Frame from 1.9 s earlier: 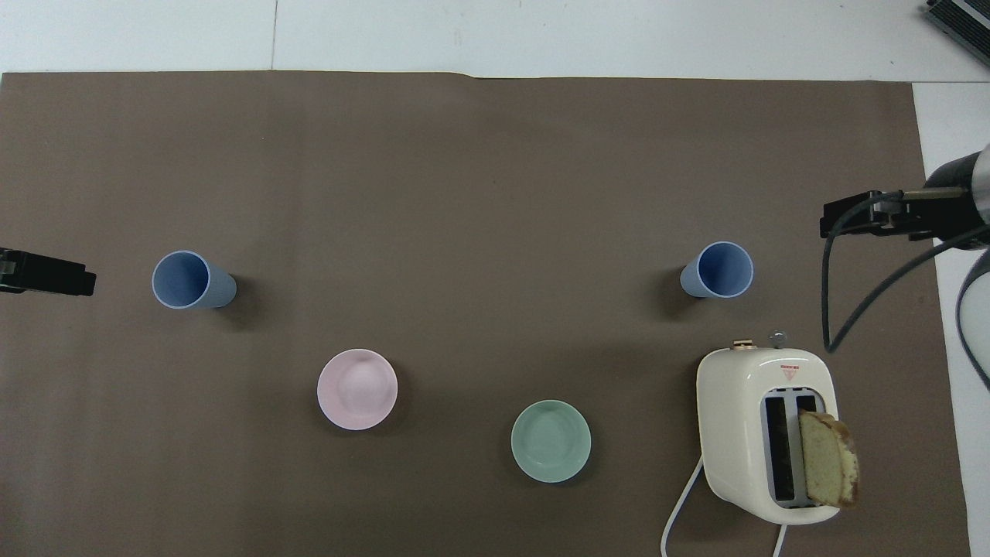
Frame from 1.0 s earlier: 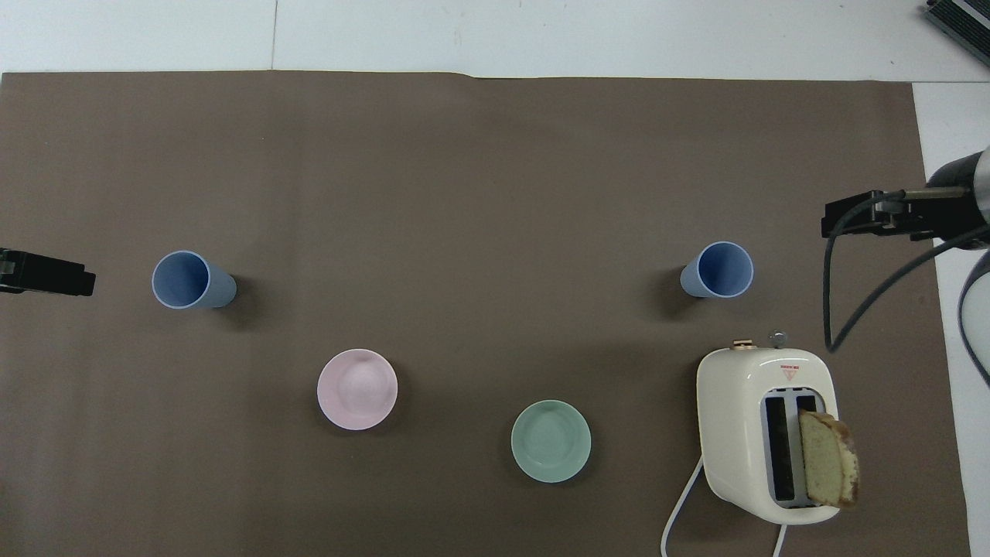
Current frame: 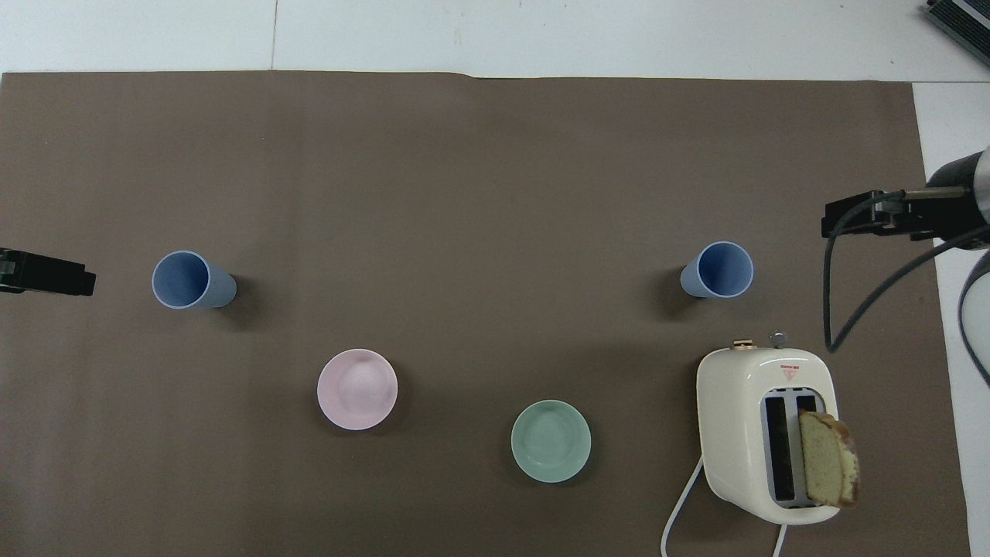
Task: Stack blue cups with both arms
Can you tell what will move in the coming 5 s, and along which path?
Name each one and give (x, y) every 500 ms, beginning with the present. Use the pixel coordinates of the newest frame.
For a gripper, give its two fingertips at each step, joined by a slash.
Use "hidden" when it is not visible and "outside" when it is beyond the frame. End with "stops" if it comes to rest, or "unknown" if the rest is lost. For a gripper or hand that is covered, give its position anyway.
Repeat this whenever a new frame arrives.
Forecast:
blue cup: (192, 282) (192, 282) (192, 282) (192, 282) (192, 282) (187, 274) (186, 269) (281, 256) (414, 250) (460, 260) (463, 268)
robot's left gripper: (84, 281)/outside (90, 275)/(7, 273) (132, 266)/(62, 274) (174, 270)/(112, 281) (178, 277)/(134, 287) (152, 275)/(150, 275) (153, 259)/(150, 260) (266, 248)/(264, 249) (391, 251)/(389, 252) (435, 265)/(433, 265) (436, 270)/(433, 271)

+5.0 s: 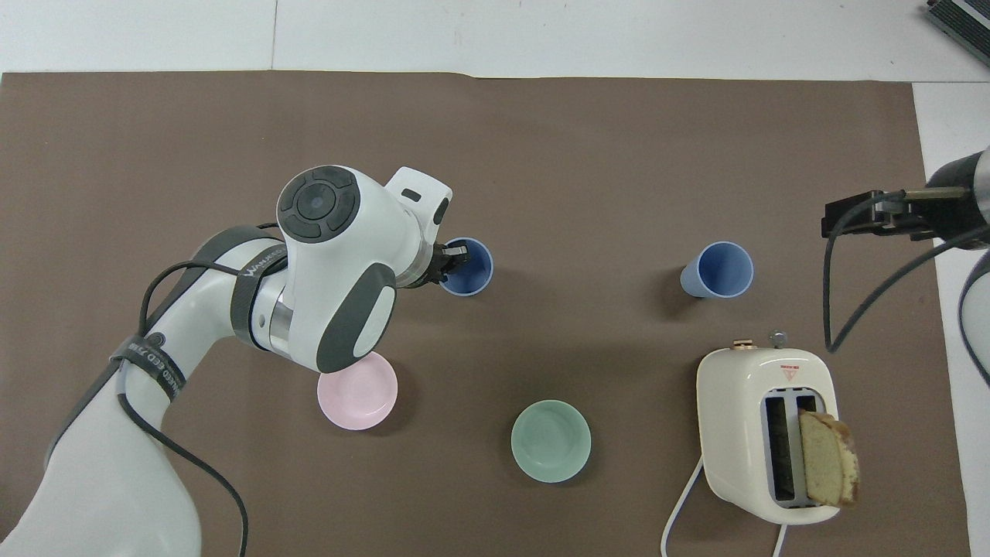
blue cup: (718, 271) (718, 271) (718, 271) (718, 271) (718, 271) (718, 271) (718, 271) (718, 271) (715, 275) (715, 275) (649, 238)
robot's left gripper: (436, 270)/(434, 271) (426, 268)/(423, 268) (429, 255)/(388, 266) (371, 240)/(309, 249) (266, 252)/(193, 249) (190, 270)/(105, 264) (113, 274)/(16, 269) (119, 288)/(27, 285) (113, 284)/(22, 283) (98, 280)/(2, 279) (95, 281)/outside
robot's right gripper: (912, 229)/(829, 227) (912, 229)/(829, 227) (910, 230)/(827, 228) (871, 221)/(797, 226) (831, 236)/(764, 241) (787, 245)/(728, 251) (777, 254)/(720, 262) (766, 264)/(717, 273) (741, 269)/(736, 270) (721, 245)/(719, 245) (648, 237)/(645, 237)

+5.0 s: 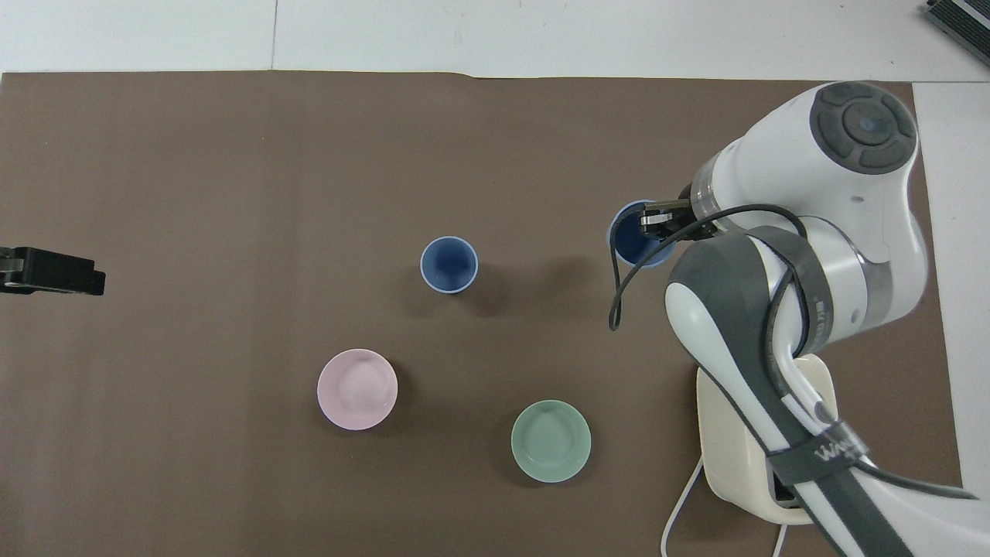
blue cup: (642, 234) (574, 237) (486, 244) (458, 253) (450, 258) stops
robot's right gripper: (640, 238)/(637, 238) (562, 245)/(559, 245) (506, 249)/(503, 249) (488, 256)/(485, 256) (482, 257)/(479, 257) (477, 264)/(474, 264) (479, 263)/(476, 264) (489, 262)/(477, 262) (513, 253)/(482, 252) (667, 201)/(604, 200) (823, 180)/(754, 188)

